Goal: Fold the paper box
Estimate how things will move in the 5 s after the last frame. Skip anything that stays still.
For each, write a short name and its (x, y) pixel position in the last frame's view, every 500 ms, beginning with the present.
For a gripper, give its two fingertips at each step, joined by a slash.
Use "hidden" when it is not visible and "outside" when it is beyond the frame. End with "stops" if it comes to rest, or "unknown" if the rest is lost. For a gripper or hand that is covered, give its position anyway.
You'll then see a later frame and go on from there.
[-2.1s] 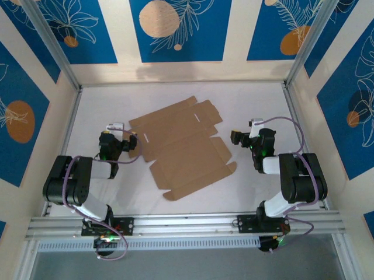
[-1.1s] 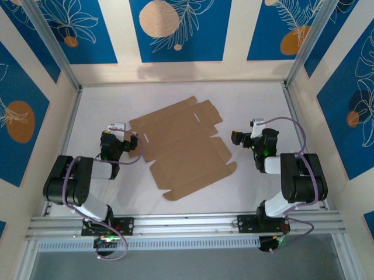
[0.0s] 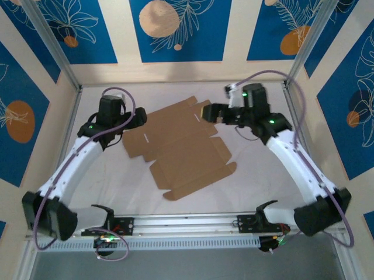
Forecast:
brown cardboard box blank: (180, 147) (180, 147) (181, 147) (186, 147) (189, 147) (189, 148) (189, 148) (189, 148) (196, 142) (199, 139) (202, 139)
robot's left gripper: (120, 120)/(141, 114) (130, 122)/(145, 113) (128, 119)/(144, 112) (139, 122)/(150, 117) (132, 125)/(143, 118) (137, 127)/(145, 121) (141, 125)/(144, 123) (144, 123)/(145, 123) (152, 109)/(152, 109) (159, 108)/(159, 108) (162, 110)/(162, 110)
robot's right gripper: (203, 112)/(218, 112) (185, 142)/(185, 142) (190, 149)/(191, 149) (198, 149)/(199, 149) (198, 149)/(199, 150) (199, 150)/(199, 150) (198, 150)/(199, 150) (196, 140)/(198, 140) (197, 98)/(207, 104) (198, 94)/(206, 108) (191, 93)/(197, 106)

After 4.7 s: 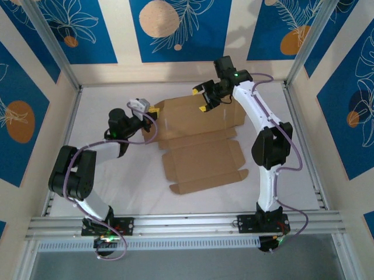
brown cardboard box blank: (200, 138) (203, 140) (204, 143) (211, 138) (213, 143) (213, 139) (208, 126) (206, 134) stops
robot's left gripper: (159, 109)/(159, 109) (162, 112)/(162, 112) (163, 113)/(163, 113) (153, 98)/(162, 105) (161, 113)/(165, 108) (160, 121)/(165, 115) (155, 118)/(161, 112) (157, 120)/(163, 113) (169, 128)/(176, 120) (178, 125)/(184, 117) (180, 122)/(181, 120)
robot's right gripper: (194, 95)/(200, 107) (192, 95)/(197, 106) (198, 105)/(198, 106) (203, 102)/(204, 103) (205, 110)/(206, 110) (205, 114)/(205, 114) (203, 99)/(203, 100) (202, 110)/(202, 110) stops

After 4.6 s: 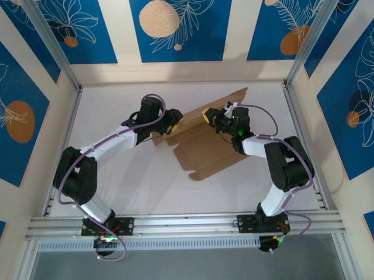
robot's left gripper: (178, 124)/(183, 118) (180, 121)/(181, 121) (179, 121)/(180, 120) (179, 118)/(179, 116) (180, 115)/(181, 112) (181, 112)/(181, 112) (174, 117)/(177, 110) (146, 103)/(158, 101) (144, 126)/(155, 123) (162, 122)/(169, 119) (164, 122)/(170, 119)
robot's right gripper: (203, 112)/(203, 112) (203, 112)/(203, 113) (203, 112)/(203, 112) (203, 111)/(203, 112) (202, 110)/(202, 110) (203, 109)/(203, 109) (203, 108)/(203, 109) (204, 105)/(204, 105) stops

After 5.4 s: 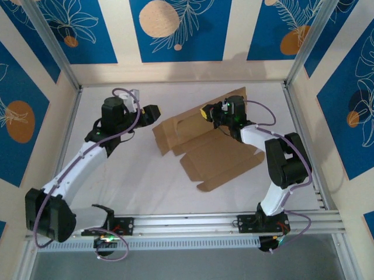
brown cardboard box blank: (211, 139) (209, 130) (208, 132) (207, 133) (204, 133) (202, 133) (202, 134) (207, 143) (210, 147) (210, 150) (211, 155)
robot's left gripper: (152, 113)/(161, 110) (164, 144)/(172, 140) (168, 141)/(175, 138) (164, 143)/(173, 140) (165, 141)/(175, 139) (163, 138)/(172, 136) (164, 134)/(172, 133) (160, 134)/(167, 132) (163, 144)/(170, 142) (168, 144)/(174, 142) (174, 148)/(180, 145)
robot's right gripper: (201, 109)/(201, 110) (202, 100)/(202, 101) (203, 105)/(203, 106) (203, 107)/(203, 107) (200, 107)/(200, 108) (198, 108)/(198, 108) (199, 107)/(199, 107) (204, 112)/(204, 112) (205, 112)/(205, 113) stops

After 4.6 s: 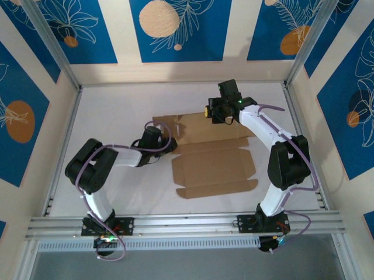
brown cardboard box blank: (210, 151) (211, 156) (211, 156) (209, 154) (207, 149) (206, 148) stops
robot's left gripper: (171, 146)/(176, 144) (175, 149)/(181, 146) (178, 145)/(183, 142) (179, 142)/(185, 139) (168, 136)/(177, 134) (162, 146)/(171, 144) (169, 149)/(177, 147) (172, 147)/(179, 145) (178, 145)/(185, 143) (180, 149)/(187, 147) (180, 150)/(188, 150)
robot's right gripper: (206, 113)/(206, 113) (205, 116)/(205, 116) (203, 116)/(203, 116) (202, 113)/(202, 113) (202, 110)/(202, 110) (201, 109)/(201, 110) (200, 110)/(200, 110) (197, 110)/(197, 110) (196, 112)/(196, 112) stops

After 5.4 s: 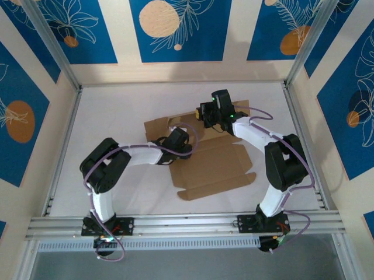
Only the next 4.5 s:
brown cardboard box blank: (205, 147) (207, 145) (209, 143) (215, 152) (212, 139) stops
robot's left gripper: (180, 150)/(189, 151) (178, 146)/(188, 149) (153, 128)/(164, 129) (132, 134)/(142, 132) (145, 137)/(155, 137) (136, 131)/(146, 130) (144, 135)/(154, 138) (164, 142)/(173, 149) (168, 136)/(179, 143) (171, 131)/(183, 140)
robot's right gripper: (196, 113)/(196, 113) (200, 110)/(200, 111) (203, 110)/(203, 110) (206, 120)/(206, 120) (203, 109)/(203, 110) (200, 115)/(200, 115) stops

